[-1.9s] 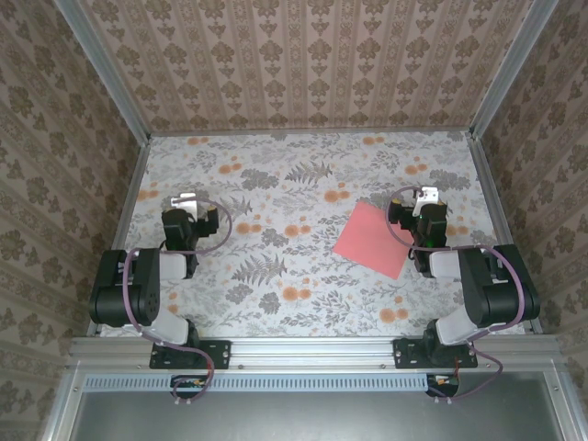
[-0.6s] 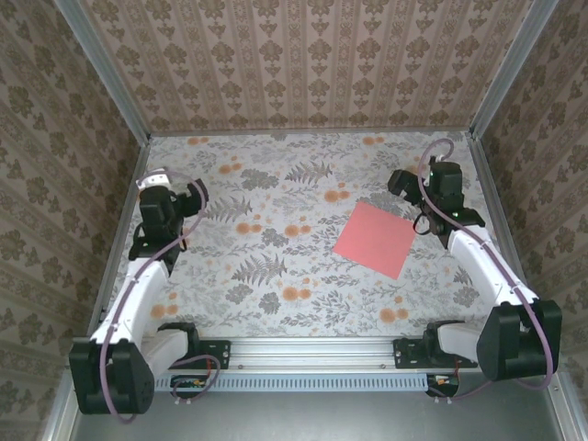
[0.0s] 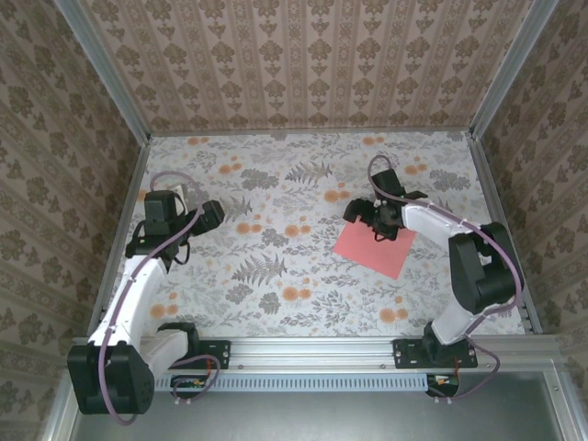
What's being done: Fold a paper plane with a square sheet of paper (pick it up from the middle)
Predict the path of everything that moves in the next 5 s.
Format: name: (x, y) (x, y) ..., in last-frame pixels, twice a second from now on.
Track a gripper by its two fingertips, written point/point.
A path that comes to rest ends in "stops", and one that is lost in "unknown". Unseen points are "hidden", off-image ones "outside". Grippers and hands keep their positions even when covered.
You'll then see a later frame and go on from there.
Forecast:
pink square paper sheet: (376, 238) (367, 243) (359, 259) (351, 275) (349, 278) (348, 278) (349, 279) (350, 280) (349, 280) (324, 266) (309, 259)
robot's left gripper: (187, 220)/(216, 209) (191, 223)/(219, 212) (192, 223)/(220, 212) (193, 224)/(221, 213) (195, 225)/(223, 214) (195, 225)/(223, 214) (198, 226)/(226, 215) (215, 228)/(242, 220) (224, 229)/(250, 222) (248, 243)/(270, 234) (268, 242)/(283, 233)
robot's right gripper: (349, 218)/(377, 231) (331, 234)/(359, 241) (313, 288)/(343, 280) (335, 271)/(368, 269) (333, 276)/(365, 275) (334, 275)/(360, 276) (339, 273)/(353, 273) (336, 269)/(366, 271) (338, 274)/(360, 277) (322, 264)/(330, 266) (305, 242)/(310, 246)

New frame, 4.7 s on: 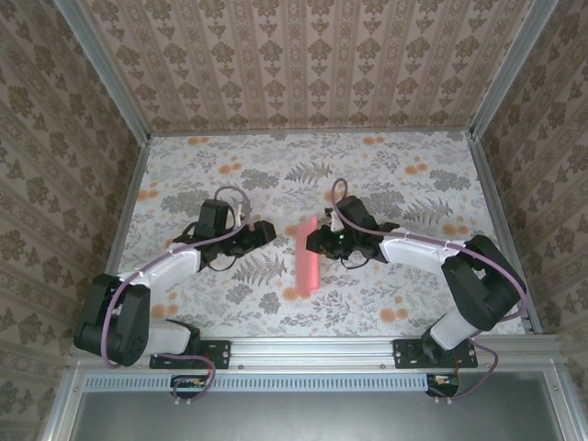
robot's left gripper: (258, 243)/(275, 234) (274, 249)/(289, 241) (286, 257)/(299, 250) (292, 257)/(303, 252) (289, 252)/(300, 247) (284, 248)/(298, 242) (289, 248)/(299, 245) (291, 250)/(300, 247) (297, 251)/(305, 248) (301, 251)/(307, 249) (305, 253)/(309, 252)
robot's right gripper: (306, 247)/(311, 250) (309, 250)/(317, 255) (314, 253)/(327, 260) (318, 254)/(332, 261) (323, 257)/(335, 262) stops

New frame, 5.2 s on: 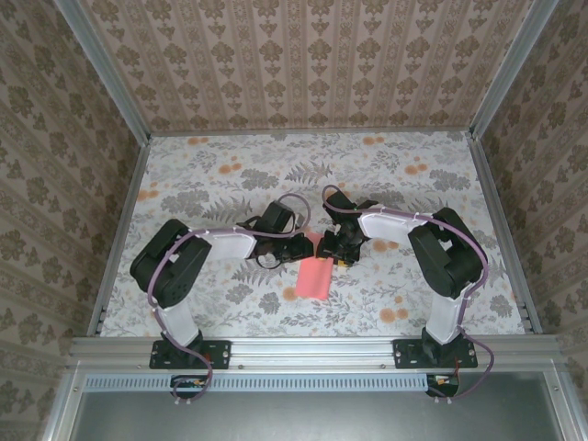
robot's right gripper: (324, 261)/(338, 266) (323, 261)/(338, 265) (332, 249)/(342, 252) (319, 260)/(319, 260) (317, 263)/(317, 263) (330, 267)/(330, 267) (326, 253)/(326, 253) (332, 256)/(332, 256) (327, 244)/(328, 244) (330, 242)/(331, 242) (343, 223)/(343, 223)

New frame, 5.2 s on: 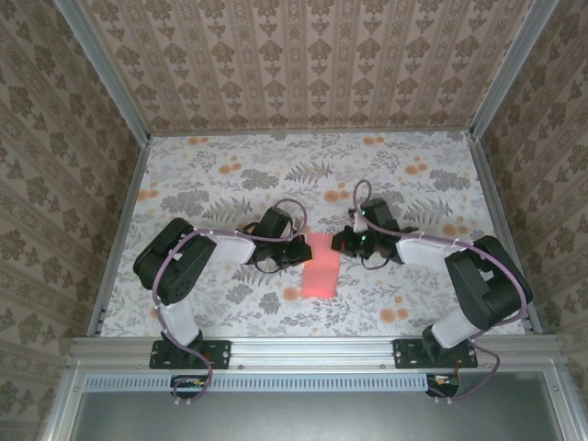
pink square paper sheet: (321, 265) (321, 265) (322, 265) (322, 265) (316, 265) (310, 266) (304, 265) (300, 261) stops
robot's left gripper: (309, 260)/(309, 260) (309, 260)/(309, 260) (309, 261)/(309, 261) (309, 261)/(309, 261) (307, 259)/(307, 259) (282, 260)/(282, 259) (277, 254)/(283, 251) (281, 244)/(288, 240) (309, 241)/(310, 241) (313, 244)/(313, 244) (312, 246)/(312, 246)
robot's right gripper: (331, 245)/(331, 246) (330, 278)/(330, 278) (328, 280)/(328, 280) (330, 290)/(330, 290) (343, 293)/(343, 293) (314, 260)/(314, 260) (310, 253)/(310, 253) (309, 250)/(309, 250) (315, 257)/(315, 257) stops

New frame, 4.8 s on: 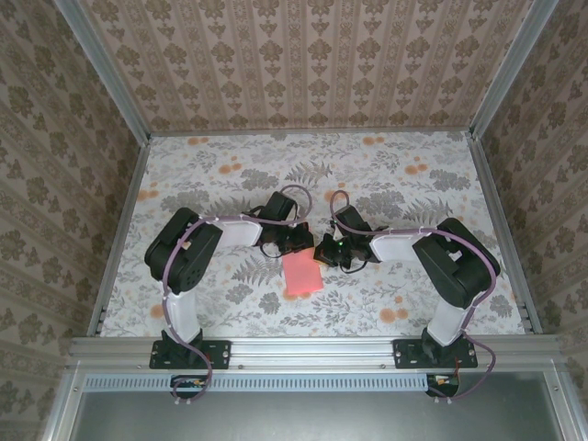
robot's left gripper: (312, 246)/(312, 246) (311, 246)/(312, 246) (311, 246)/(311, 246) (311, 246)/(311, 246) (311, 246)/(311, 246) (311, 246)/(311, 246) (313, 241)/(313, 241) (317, 246)/(317, 246) (313, 244)/(313, 244) (302, 230)/(302, 230) (285, 213)/(289, 212)
robot's right gripper: (314, 259)/(314, 259) (317, 265)/(317, 265) (323, 283)/(323, 283) (311, 264)/(311, 264) (314, 272)/(314, 272) (326, 292)/(327, 292) (318, 264)/(318, 264) (317, 266)/(317, 266) (318, 267)/(318, 267) stops

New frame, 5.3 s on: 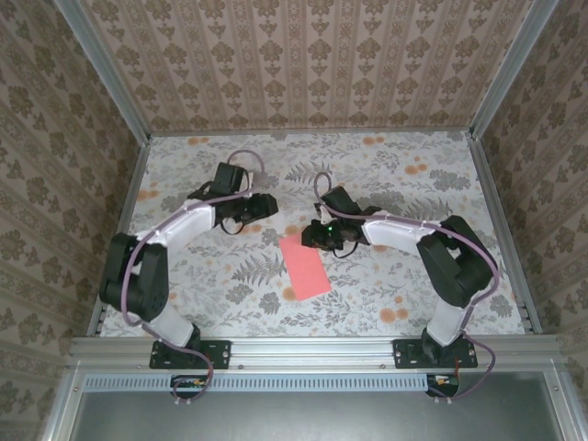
pink square paper sheet: (305, 266) (306, 259) (307, 255) (307, 254) (307, 254) (311, 255) (313, 256) stops
robot's left gripper: (263, 214)/(275, 209) (272, 253)/(289, 245) (285, 272)/(301, 262) (285, 276)/(299, 268) (290, 275)/(301, 269) (294, 266)/(306, 260) (285, 262)/(299, 256) (244, 259)/(263, 242) (236, 264)/(258, 245) (238, 264)/(260, 244) (244, 261)/(266, 243)
robot's right gripper: (303, 243)/(308, 245) (306, 233)/(312, 236) (312, 230)/(318, 233) (313, 230)/(318, 233) (313, 230)/(318, 233) (314, 230)/(320, 234) (315, 232)/(323, 236) (303, 270)/(327, 262) (300, 281)/(326, 268) (304, 279)/(326, 270) (304, 275)/(326, 270)

